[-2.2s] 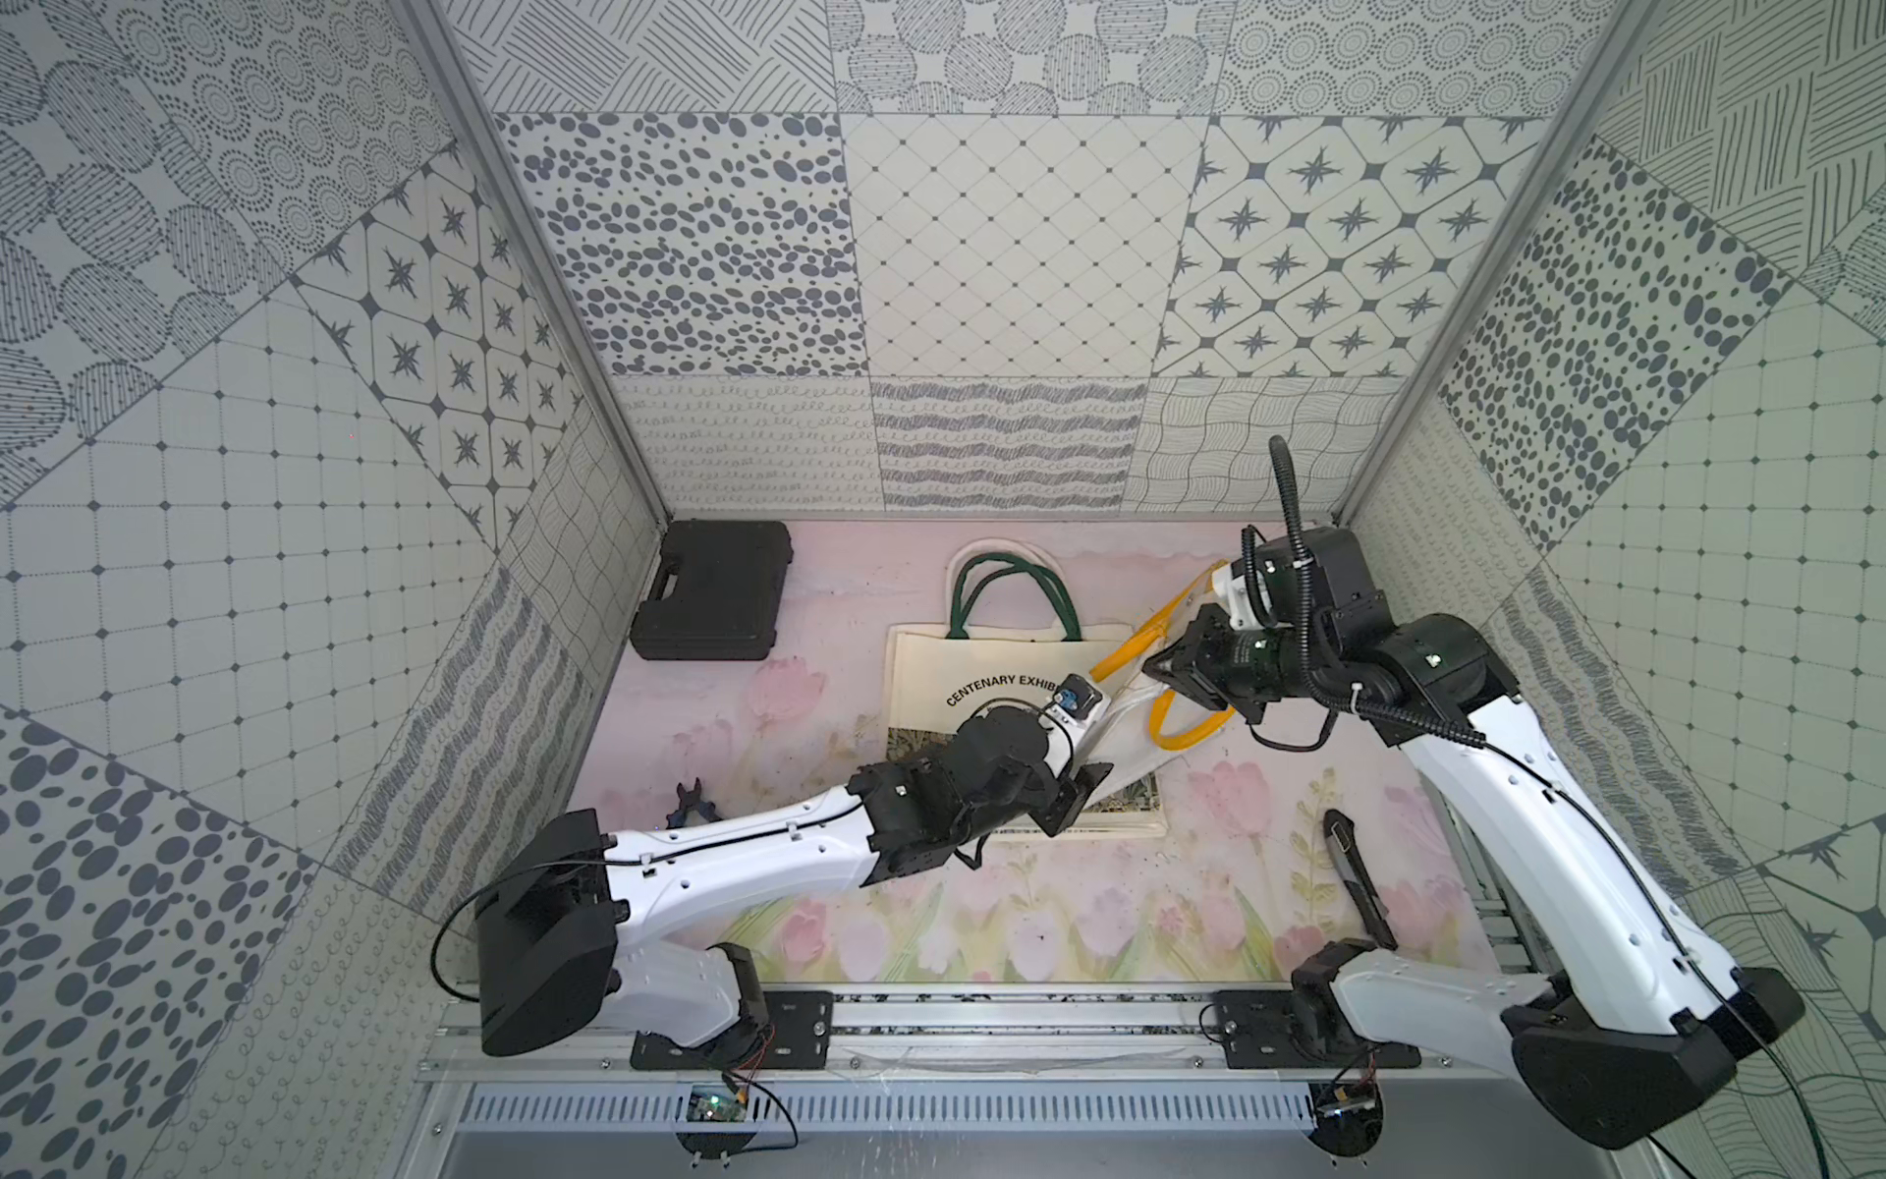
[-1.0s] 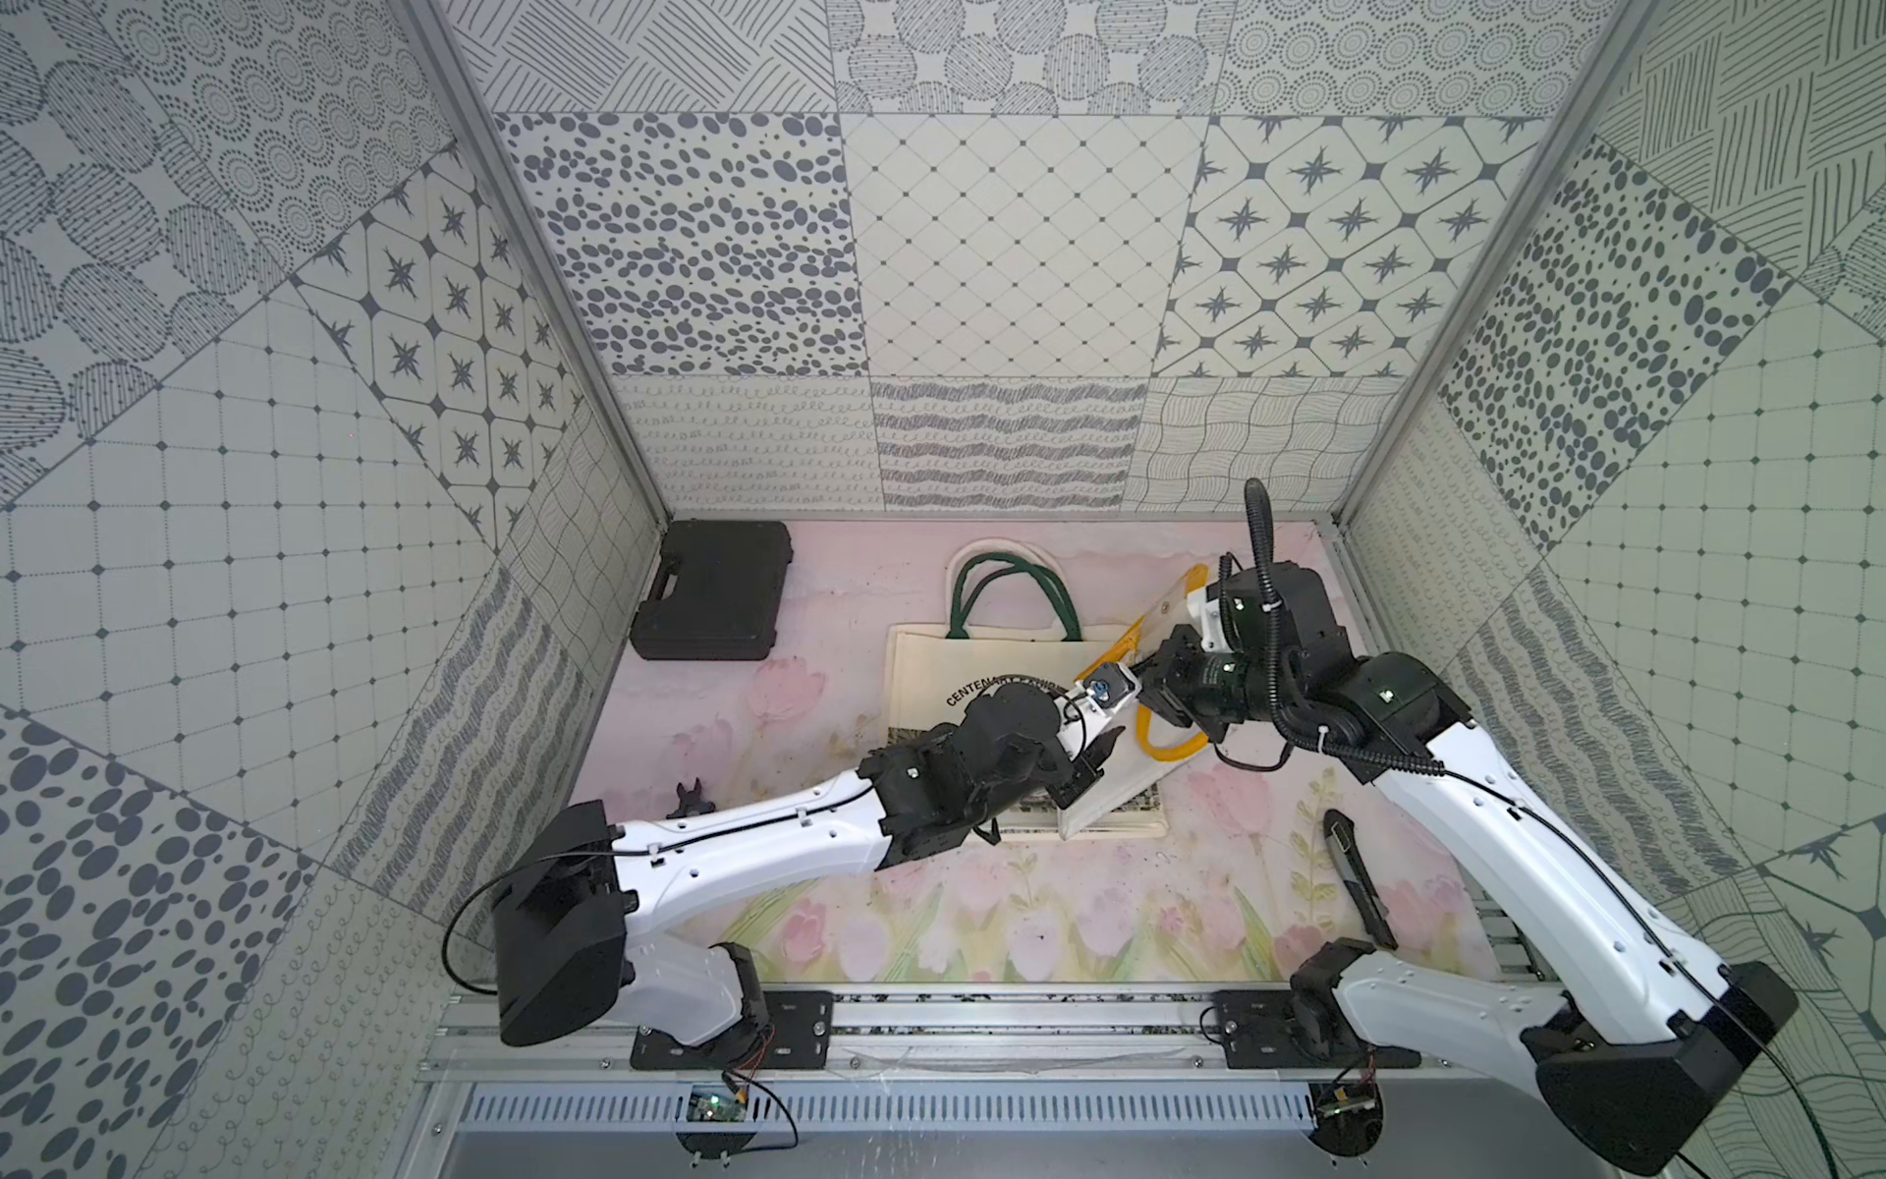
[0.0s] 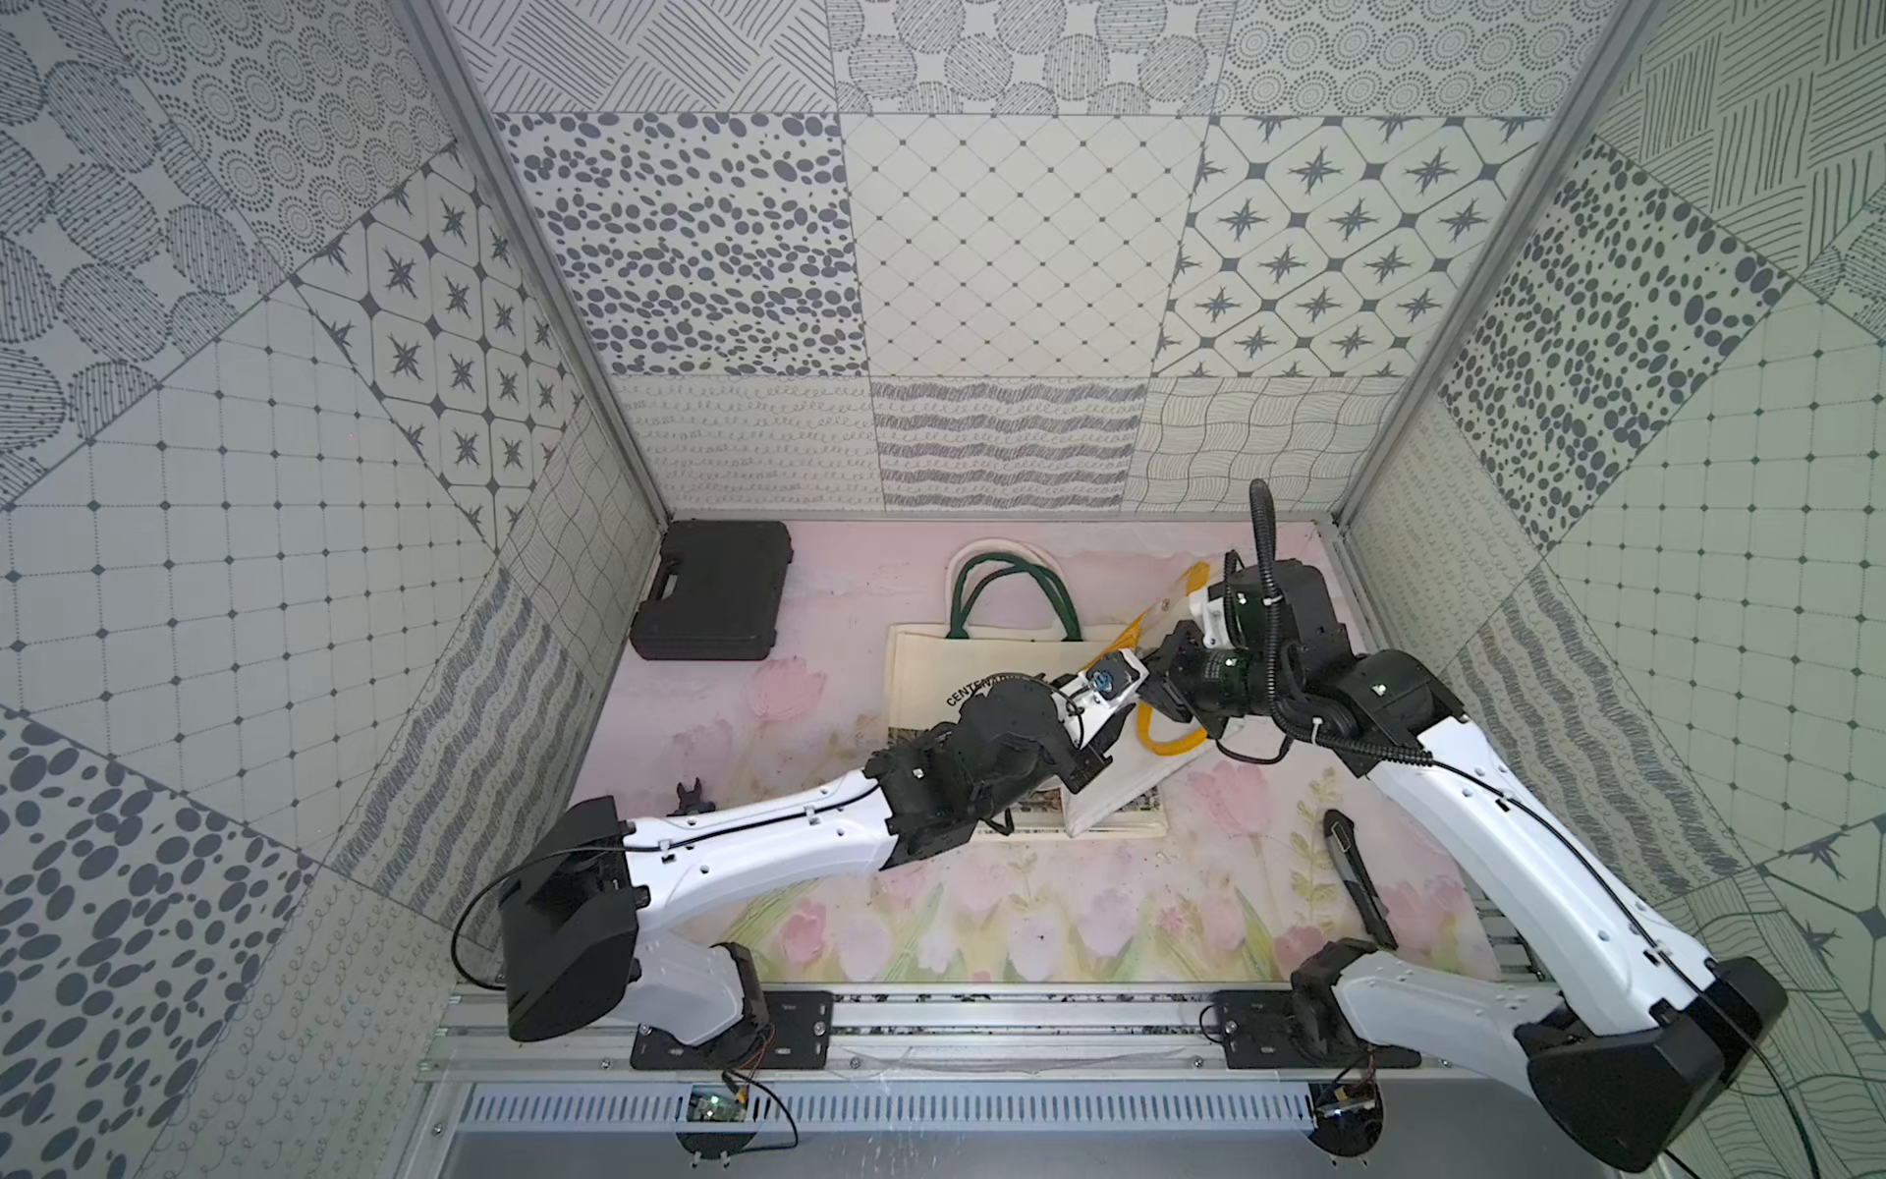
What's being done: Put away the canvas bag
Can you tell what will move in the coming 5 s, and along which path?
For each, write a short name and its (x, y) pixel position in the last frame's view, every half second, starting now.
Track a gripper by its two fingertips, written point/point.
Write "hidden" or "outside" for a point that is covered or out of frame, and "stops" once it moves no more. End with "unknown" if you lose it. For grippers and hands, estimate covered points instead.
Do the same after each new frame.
canvas bag with yellow handles: (1140, 713) (1128, 715) (1115, 718) (1085, 741) (1054, 755) (1043, 753) (1028, 744) stops
canvas bag with green handles: (1023, 725) (1023, 725) (1022, 725) (1019, 725) (1010, 728) (998, 728) (992, 728) stops
canvas bag with white handles: (1023, 731) (1023, 731) (1022, 731) (1019, 731) (1010, 734) (998, 734) (992, 734) stops
robot's left gripper: (1112, 682)/(1134, 707) (1100, 693)/(1103, 696) (1038, 691)/(1040, 695) (1055, 714)/(1055, 718) (1022, 734)/(1022, 738) (1006, 734)/(1006, 738) (999, 706)/(999, 710) (987, 683)/(988, 687) stops
robot's right gripper: (1115, 677)/(1117, 679) (1102, 668)/(1108, 675) (1171, 614)/(1188, 618) (1129, 654)/(1143, 632) (1097, 712)/(1096, 675) (1092, 733)/(1099, 682) (1091, 759)/(1093, 711) (1118, 731)/(1128, 685) (1154, 733)/(1172, 696) (1160, 752)/(1175, 719) (1165, 739)/(1166, 736)

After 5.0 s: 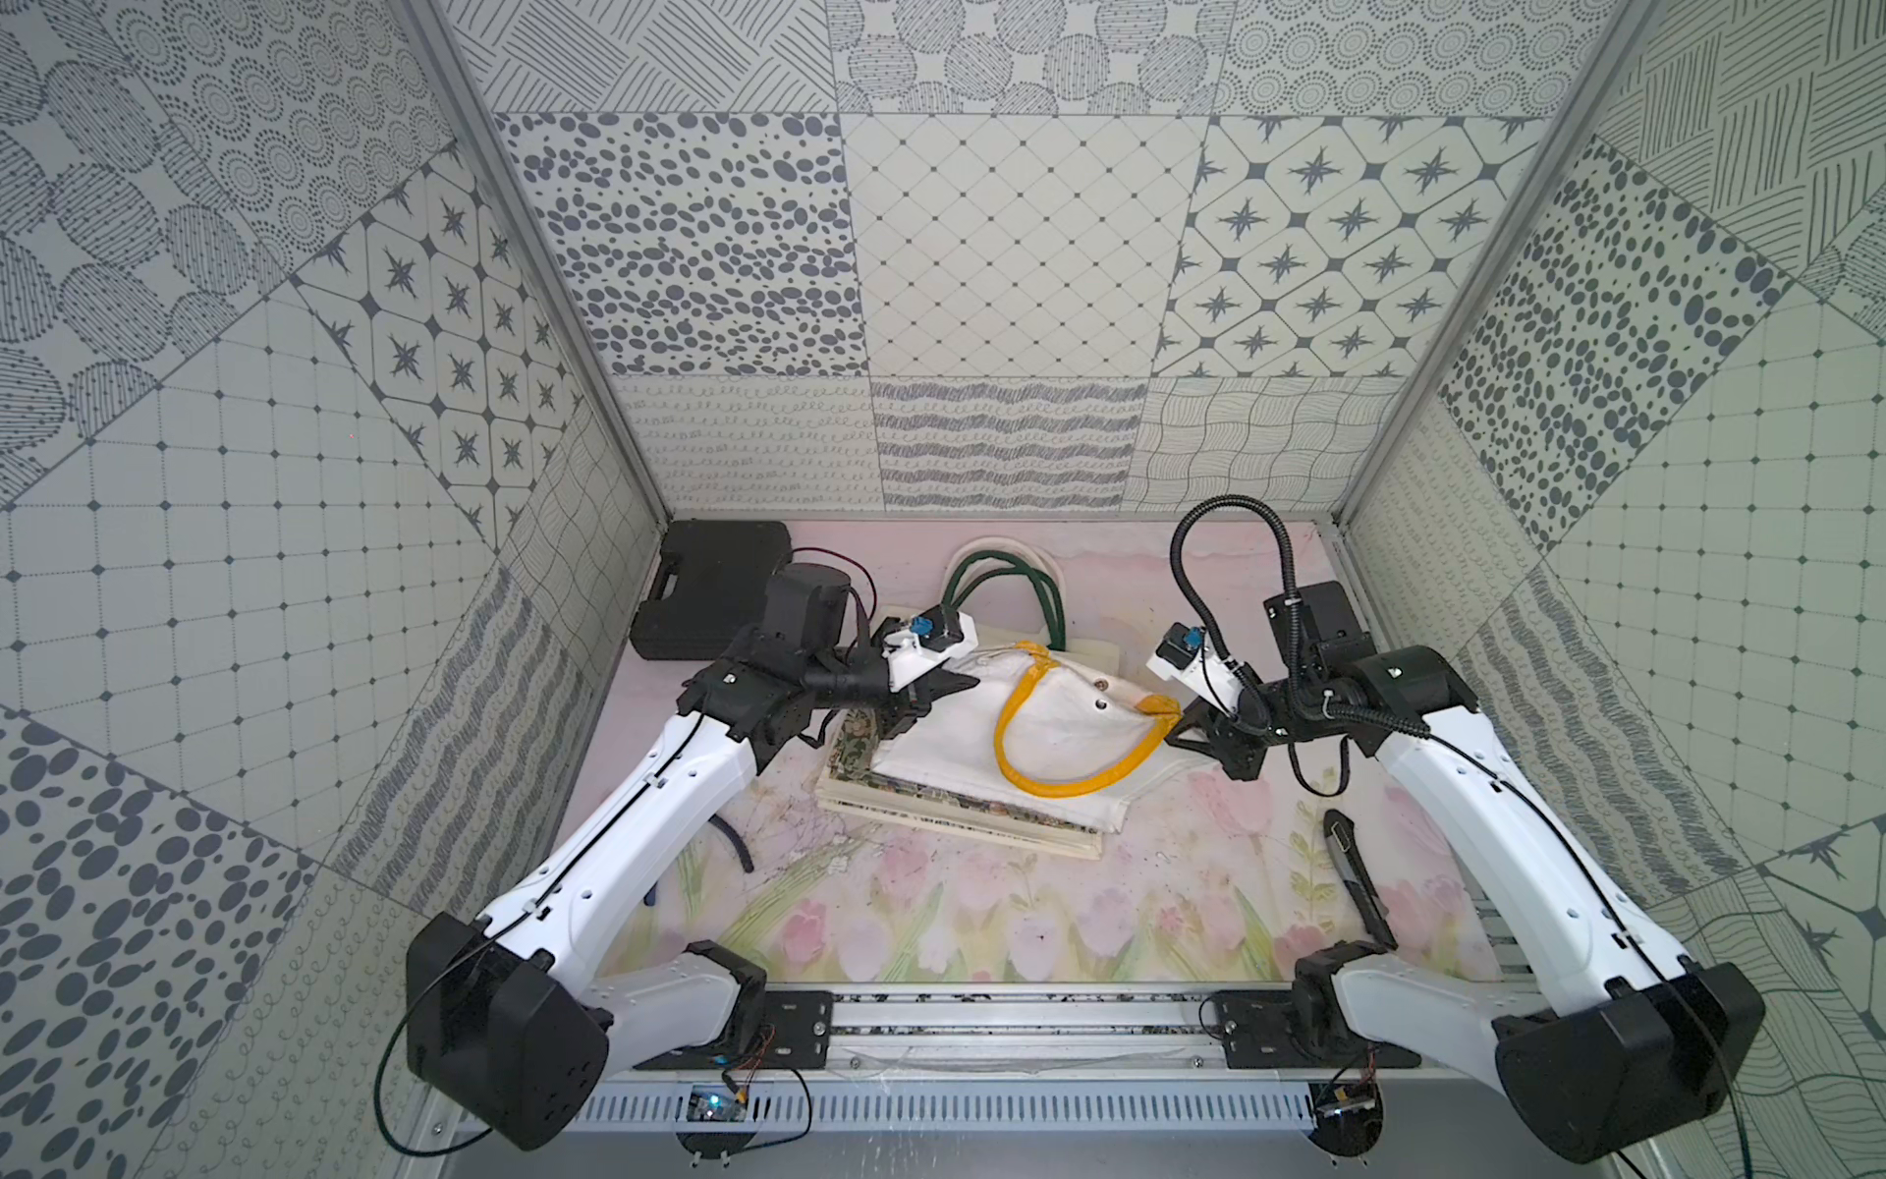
canvas bag with yellow handles: (1017, 737) (1014, 699) (990, 684) (1020, 612) (1040, 606) (1055, 643) (1052, 634) (1052, 633) (1062, 632) (1070, 637) (1079, 644)
robot's left gripper: (975, 676)/(976, 680) (978, 586)/(983, 593) (896, 570)/(958, 604) (870, 617)/(929, 647) (864, 622)/(926, 653) (995, 659)/(1042, 726) (1057, 678)/(1095, 756) (1018, 668)/(1043, 703) (999, 690)/(1006, 698) (982, 687)/(1004, 708) (990, 706)/(992, 708)
robot's right gripper: (1165, 739)/(1166, 736) (1134, 725)/(1135, 723) (1083, 698)/(1086, 699) (1095, 663)/(1098, 664) (1098, 639)/(1100, 641) (1085, 647)/(1088, 650) (1076, 650)/(1078, 653) (1085, 642)/(1087, 645) (1108, 624)/(1109, 627) stops

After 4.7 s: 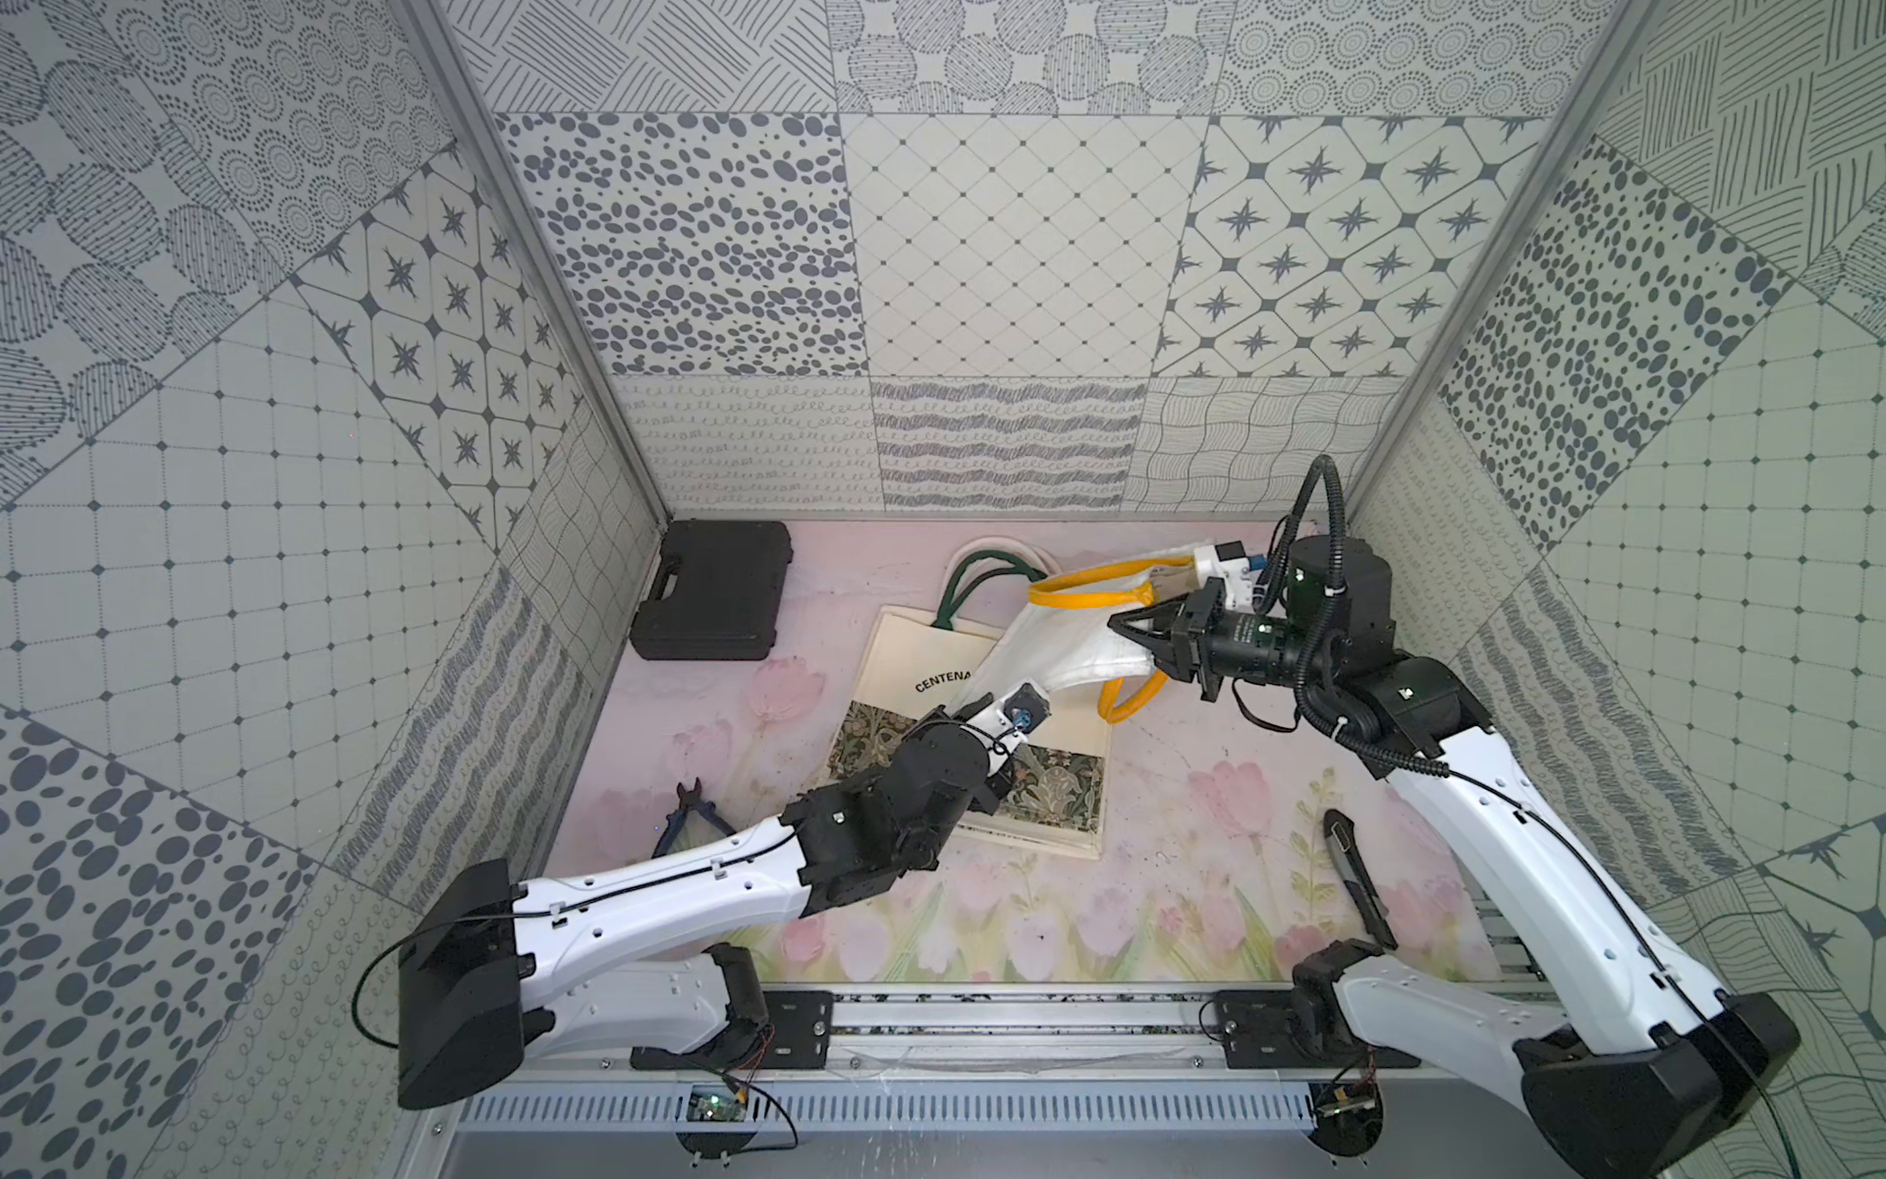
canvas bag with yellow handles: (1073, 640) (1084, 655) (1089, 700) (1062, 727) (1023, 712) (1020, 702) stops
robot's left gripper: (986, 693)/(1001, 708) (989, 711)/(993, 715) (1010, 760)/(1014, 765) (960, 781)/(963, 783) (919, 758)/(923, 757) (884, 735)/(912, 729) (874, 732)/(899, 727) (891, 730)/(910, 725) (901, 716)/(924, 710) stops
robot's right gripper: (1111, 621)/(1112, 625) (1117, 626)/(1118, 630) (1105, 634)/(1107, 638) (1009, 624)/(1012, 628) (947, 612)/(949, 615) (991, 599)/(1005, 624) (1112, 639)/(1134, 662) (1140, 697)/(1166, 716) (1146, 696)/(1175, 718) (1131, 705)/(1159, 726) (1121, 715)/(1141, 734)

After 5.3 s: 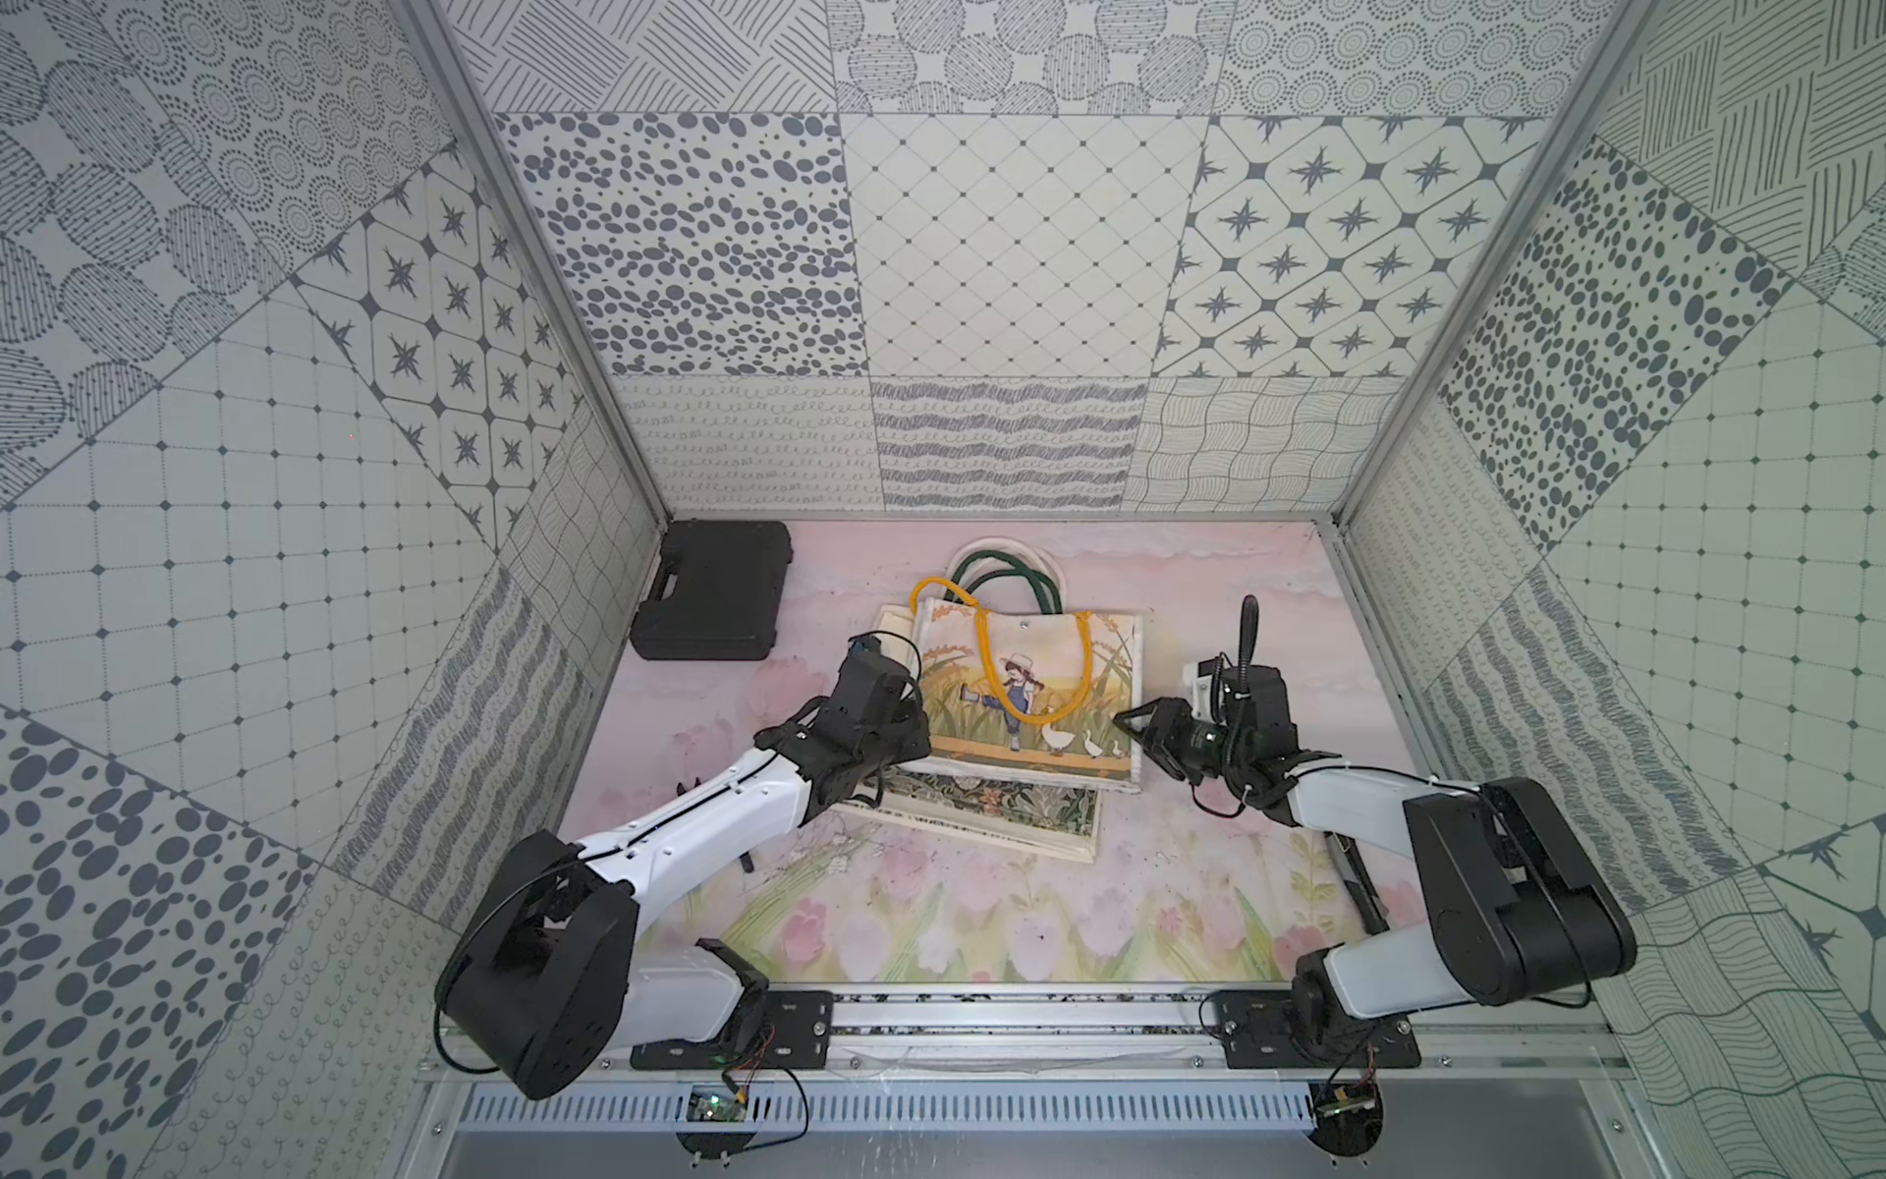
canvas bag with yellow handles: (1025, 696) (1018, 688) (1008, 684) (997, 681) (987, 690) (987, 729) (990, 740) (990, 731) (990, 714) stops
robot's right gripper: (1114, 720)/(1129, 738) (1106, 717)/(1111, 727) (1081, 700)/(1083, 704) (1056, 709)/(1056, 710) (1048, 715)/(1049, 716) (1055, 755)/(1056, 756) (1064, 776)/(1064, 777) (1052, 734)/(1053, 735) (1039, 739)/(1044, 743) (1102, 706)/(1128, 725) (1076, 613)/(1103, 624)

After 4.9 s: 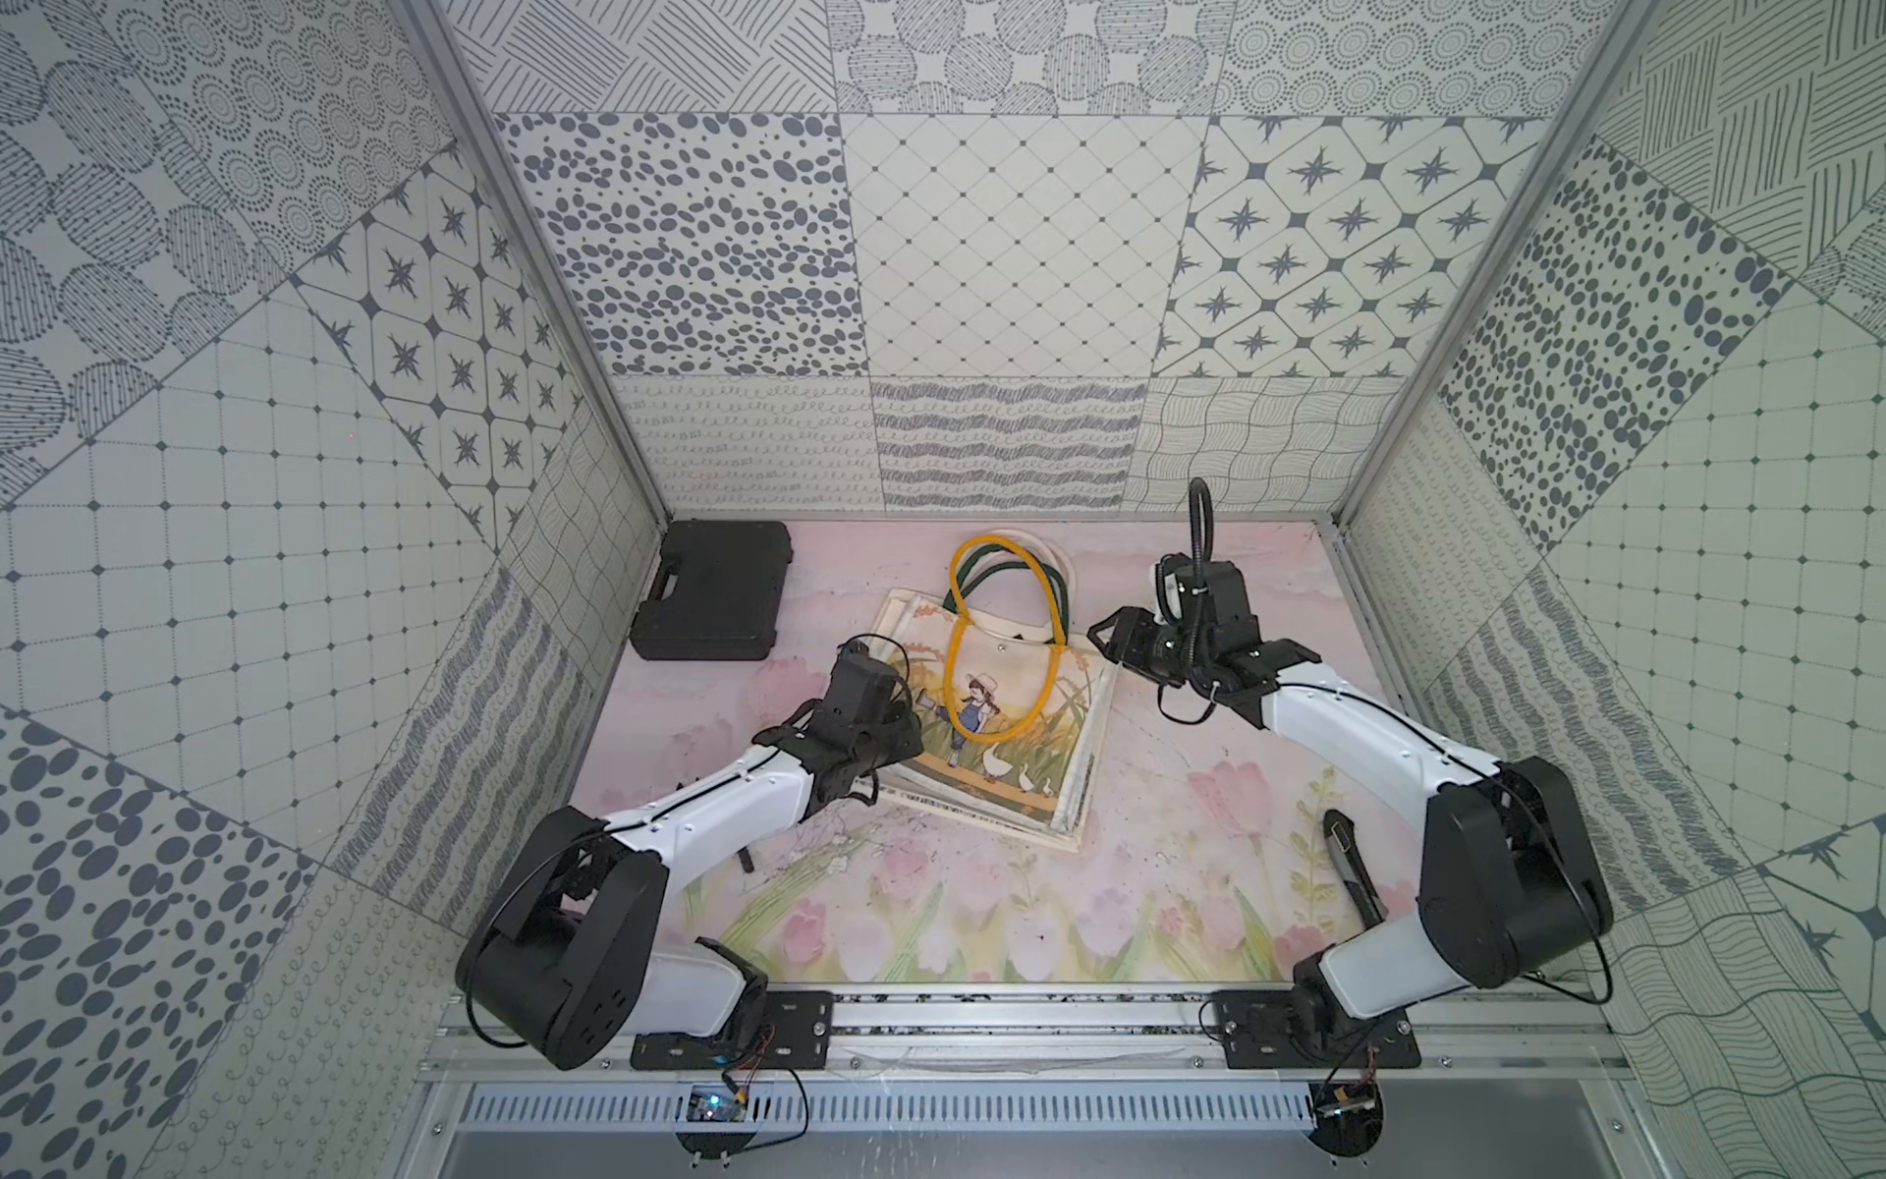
robot's right gripper: (1089, 630)/(1114, 643) (1032, 620)/(1033, 620) (1008, 553)/(1010, 553) (1003, 540)/(1004, 541) (1034, 553)/(1037, 554) (1028, 560)/(1030, 561) (1009, 527)/(1014, 529) (1017, 566)/(1019, 567) (1037, 569)/(1041, 570) (1062, 562)/(1066, 563) (1051, 597)/(1057, 599)

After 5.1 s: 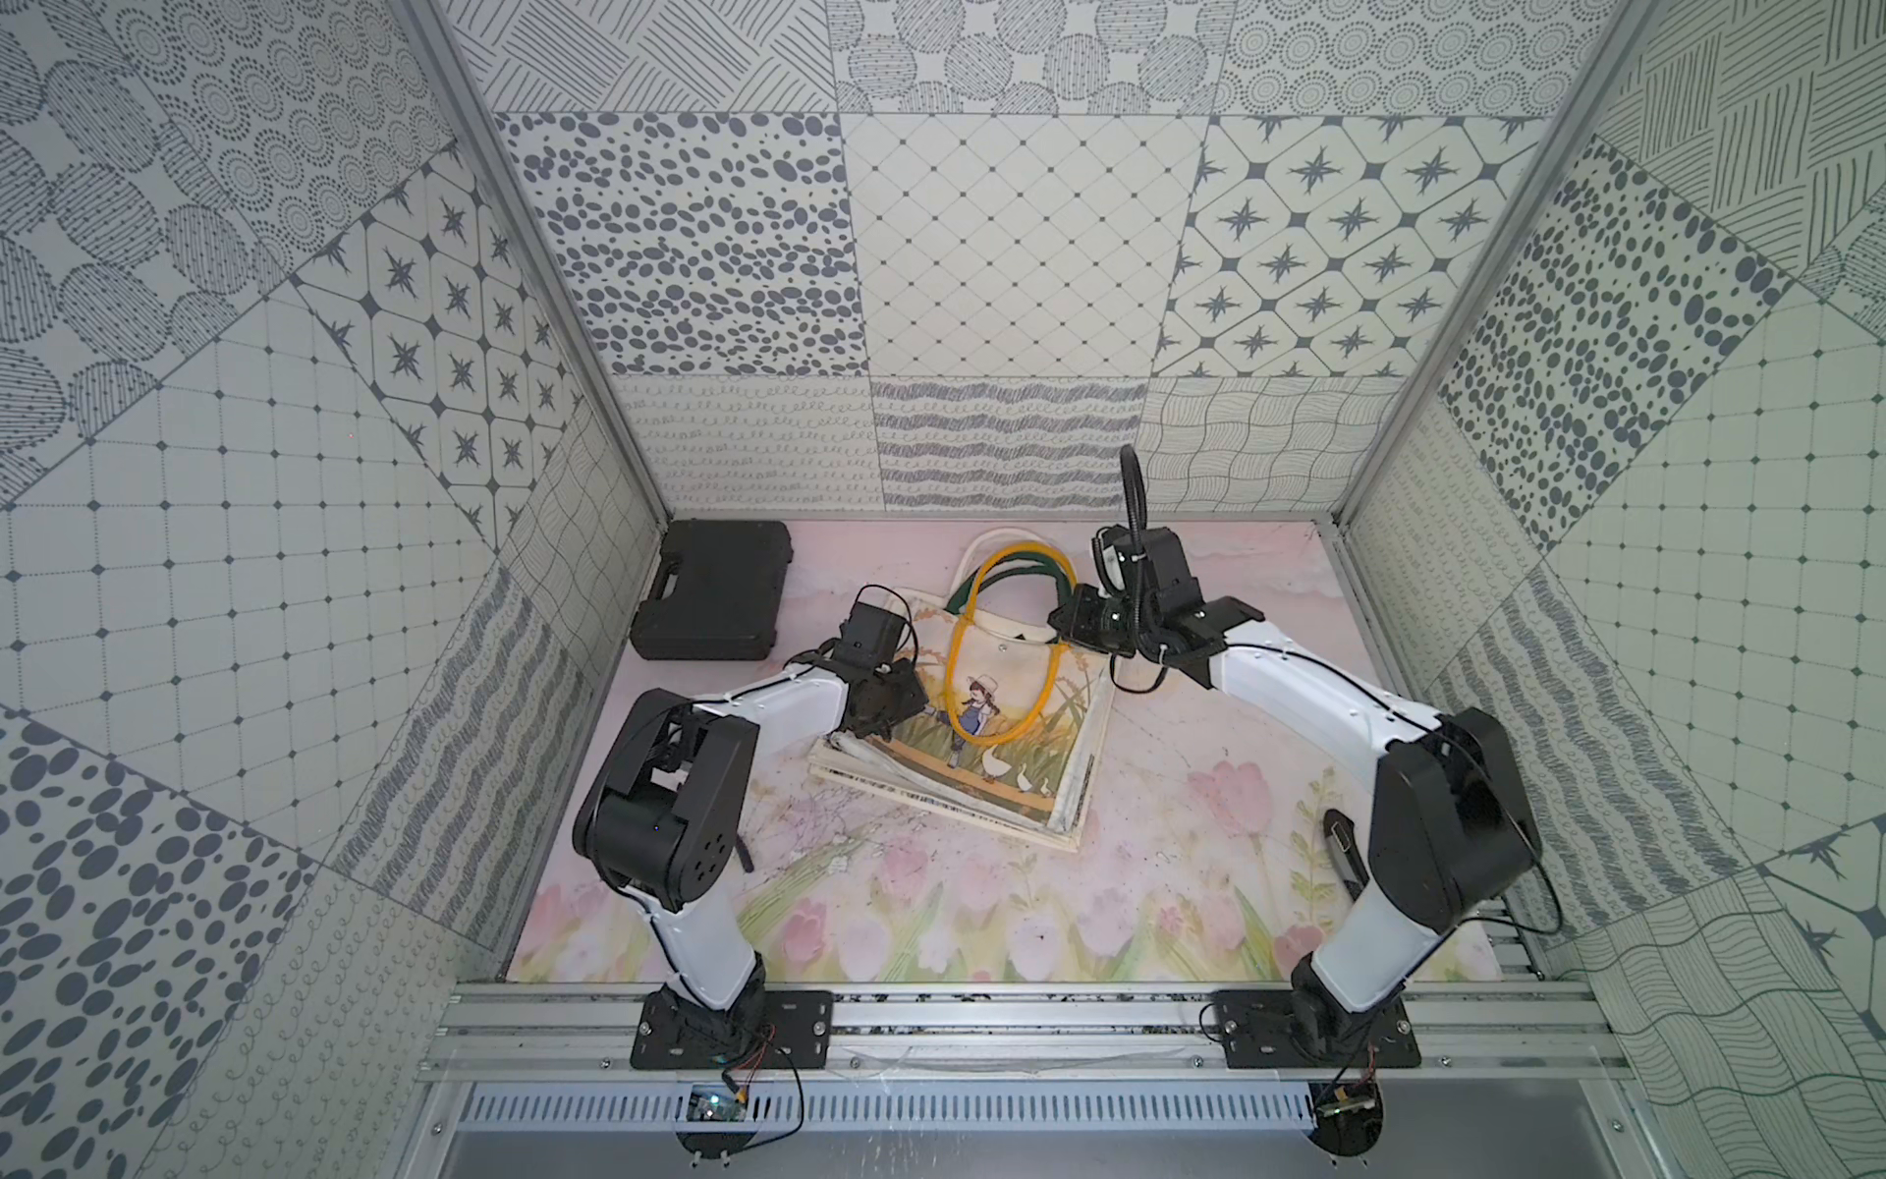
canvas bag with yellow handles: (990, 713) (990, 713) (987, 713) (975, 710) (964, 706) (953, 702) stops
canvas bag with green handles: (978, 716) (978, 716) (975, 716) (964, 710) (954, 706) stops
canvas bag with white handles: (975, 722) (975, 722) (972, 722) (961, 716) (951, 711) (941, 705) stops
robot's left gripper: (900, 712)/(918, 702) (900, 713)/(919, 702) (899, 715)/(918, 704) (897, 717)/(918, 706) (896, 717)/(916, 706) (895, 717)/(916, 706) (895, 717)/(916, 706) (880, 700)/(908, 686) (811, 688)/(836, 670) (792, 702)/(819, 685) (815, 708)/(842, 692)
robot's right gripper: (1052, 618)/(1059, 621) (1058, 723)/(1070, 731) (1026, 716)/(1036, 725) (1011, 712)/(1011, 712) (999, 693)/(999, 693) (985, 623)/(985, 623) (1017, 510)/(1017, 510) (1065, 647)/(1080, 655) (1075, 708)/(1095, 715) (1071, 718)/(1092, 725) (1093, 713)/(1114, 725)

